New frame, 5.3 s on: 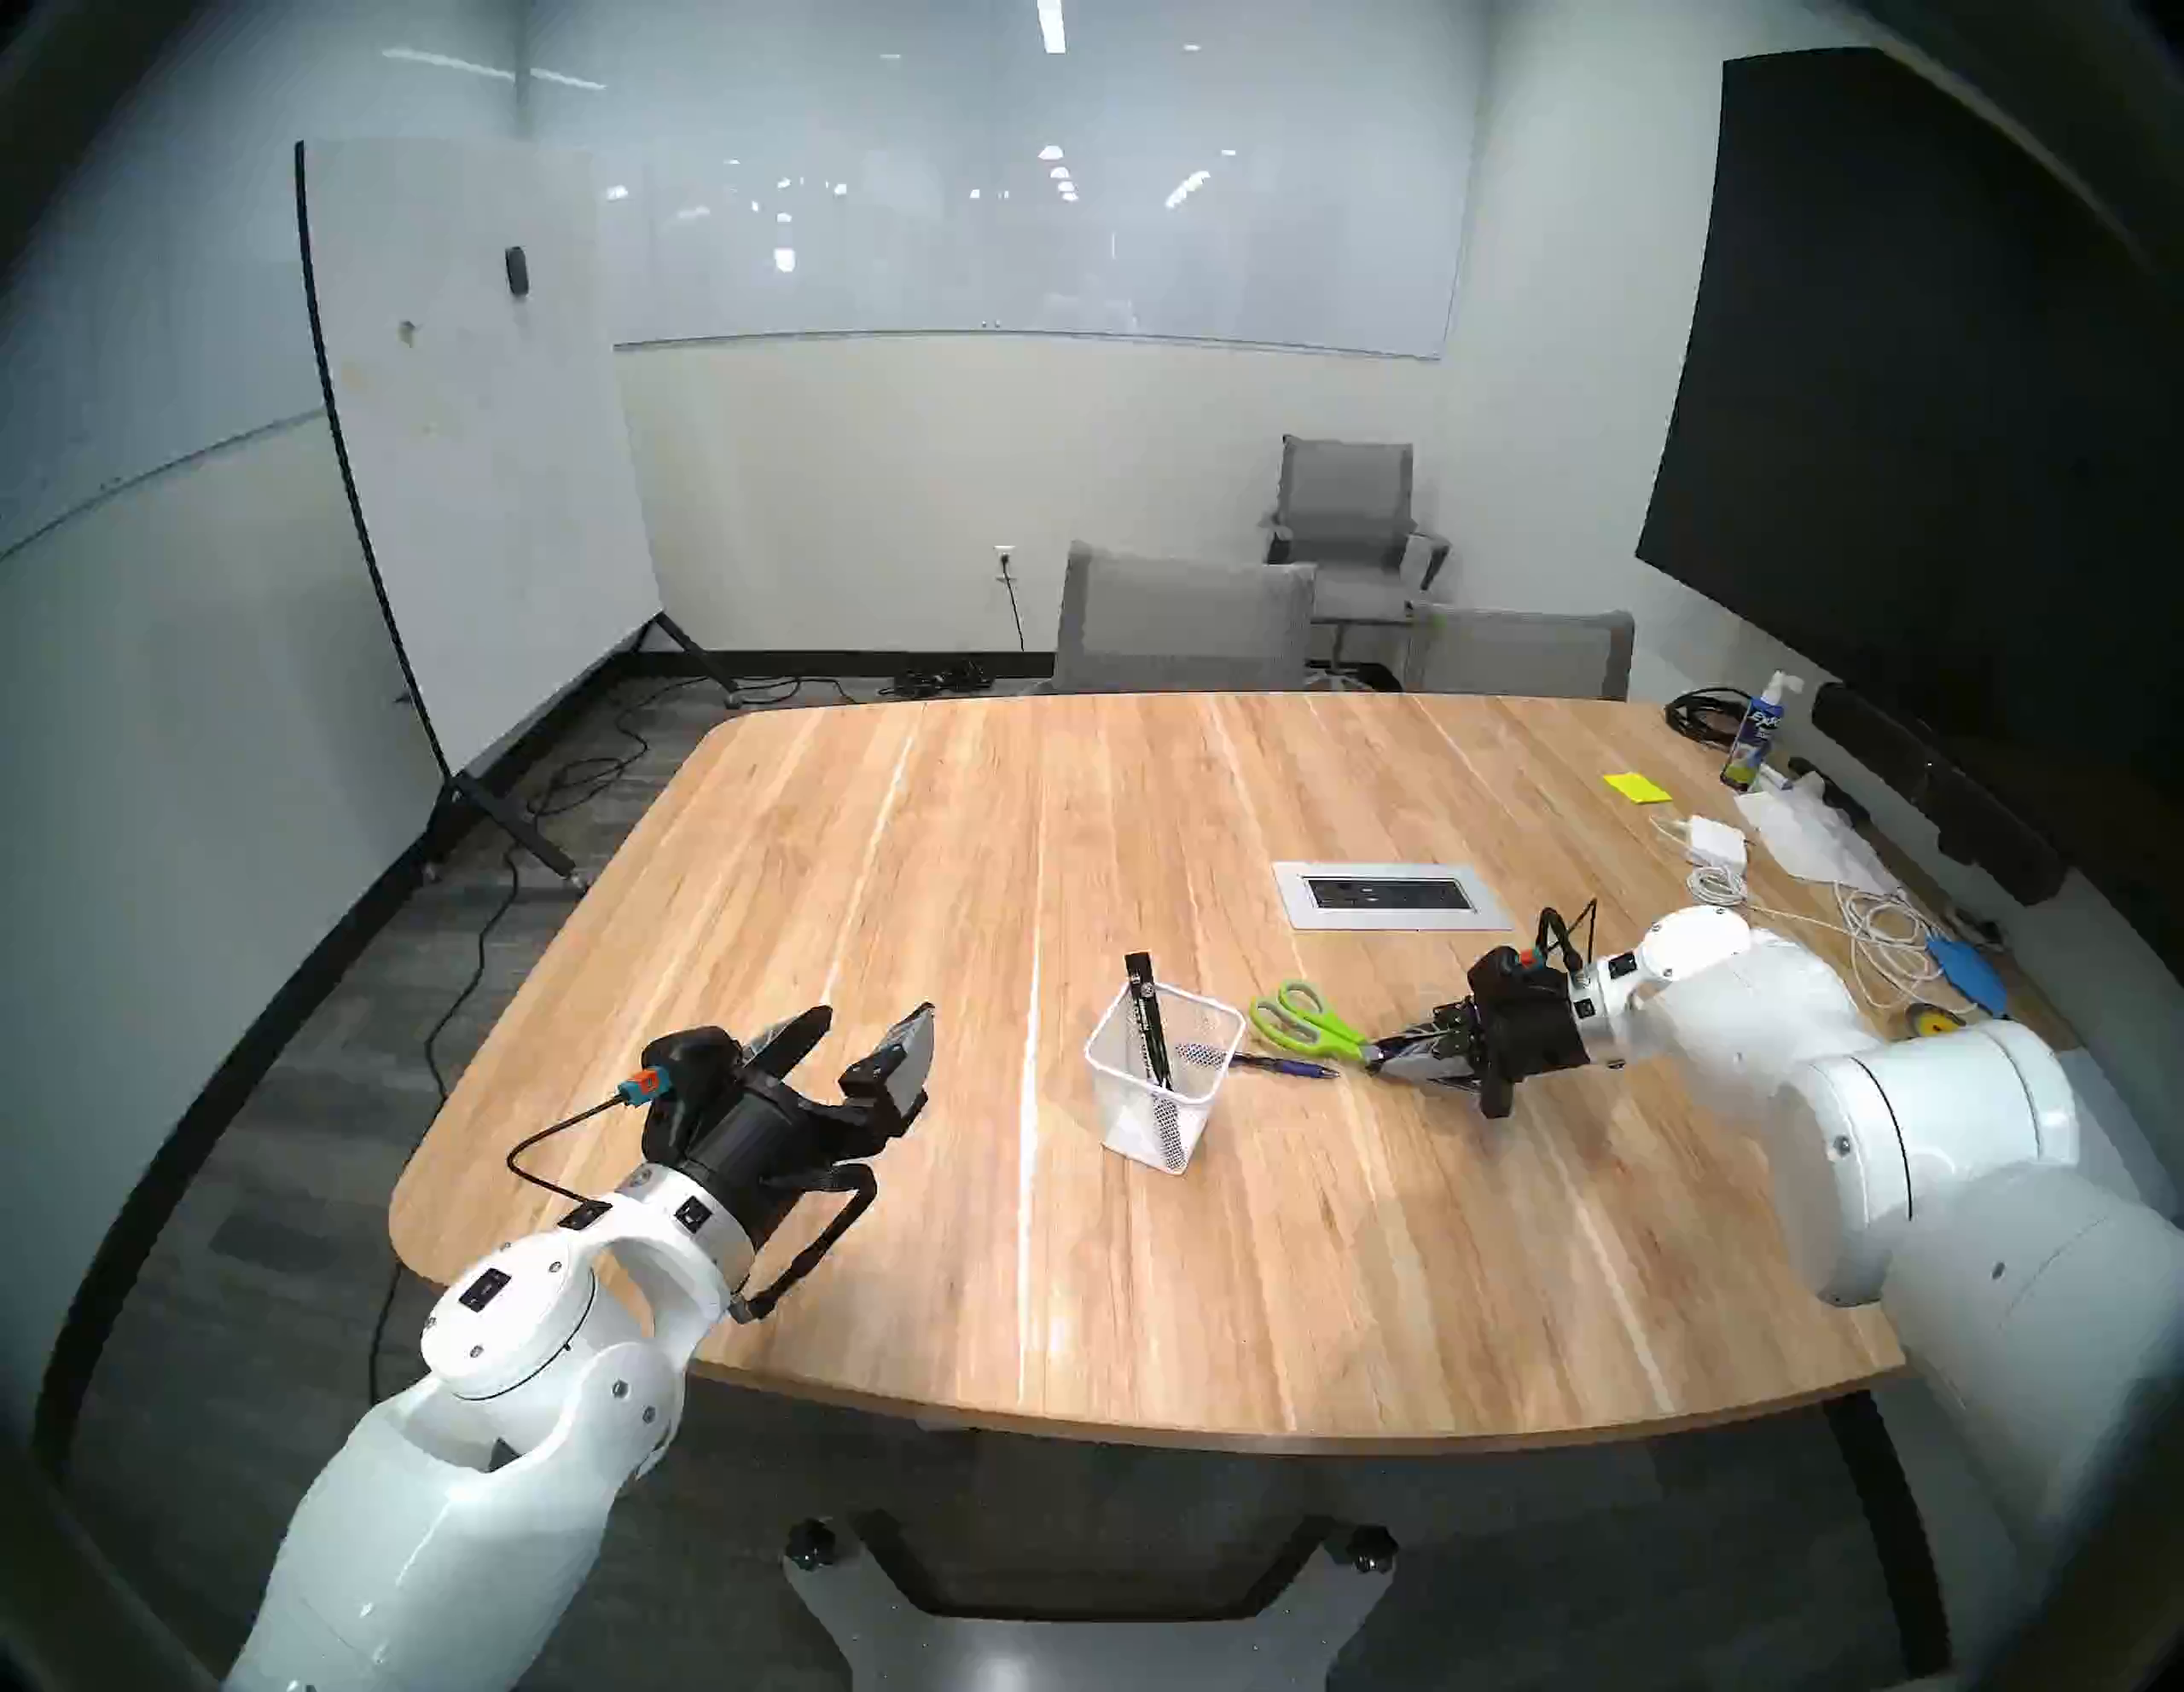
green-handled scissors: [1338, 1037] [1355, 996] [1362, 967] [1368, 938] [1356, 904] [1347, 883] [1340, 870] [1336, 858] [1345, 847] [1364, 828] [1368, 789]
robot's right gripper: [1377, 1054]/[1376, 1060] [1390, 1025]/[1389, 1030] [1397, 983]/[1396, 989] [1403, 967]/[1400, 973] [1395, 940]/[1393, 946] [1375, 897]/[1371, 903] [1369, 892]/[1365, 898] [1362, 892]/[1358, 897] [1367, 881]/[1362, 887] [1386, 866]/[1381, 870] [1384, 828]/[1379, 832]

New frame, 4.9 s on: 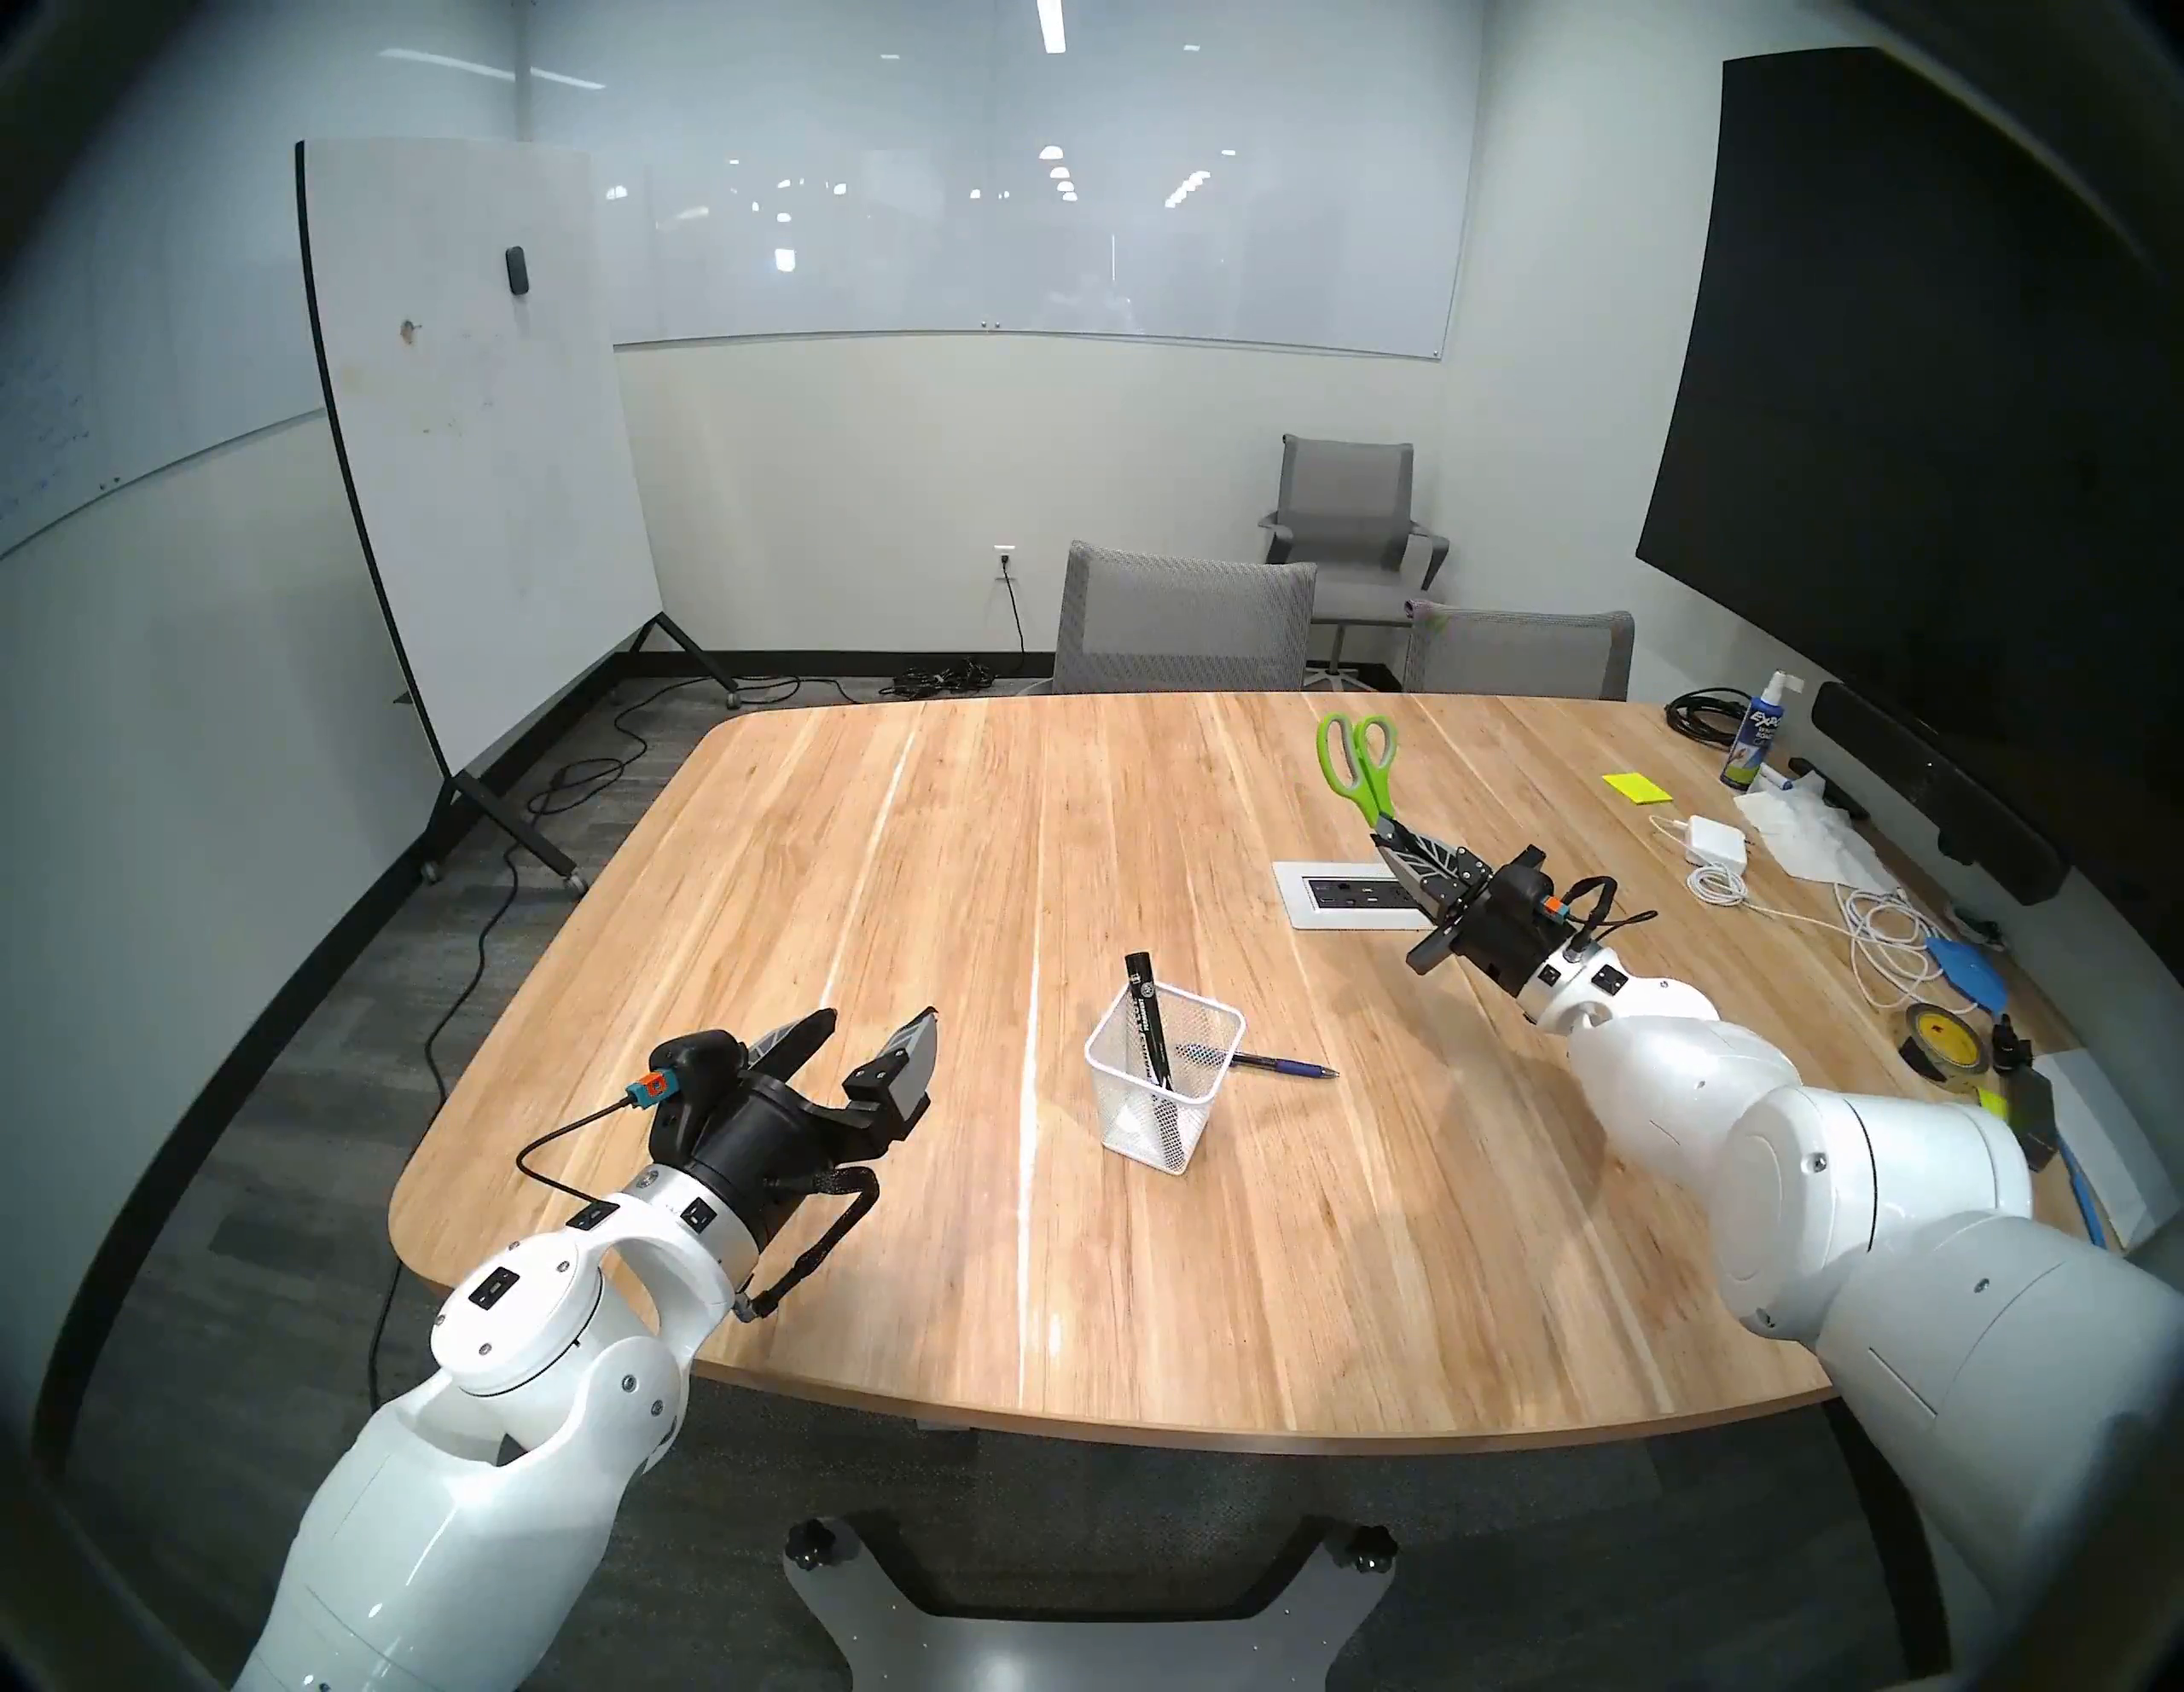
green-handled scissors: [1372, 795] [1355, 767] [1358, 781] [1360, 781] [1361, 765] [1359, 724] [1373, 707] [1391, 694] [1409, 682] [1413, 708] [1416, 733]
robot's right gripper: [1390, 836]/[1385, 840] [1369, 809]/[1363, 813] [1368, 821]/[1362, 824] [1368, 839]/[1363, 843] [1368, 807]/[1363, 811] [1362, 771]/[1356, 775] [1365, 753]/[1358, 758] [1377, 749]/[1370, 754] [1408, 728]/[1400, 733] [1423, 747]/[1415, 751] [1412, 792]/[1406, 797]

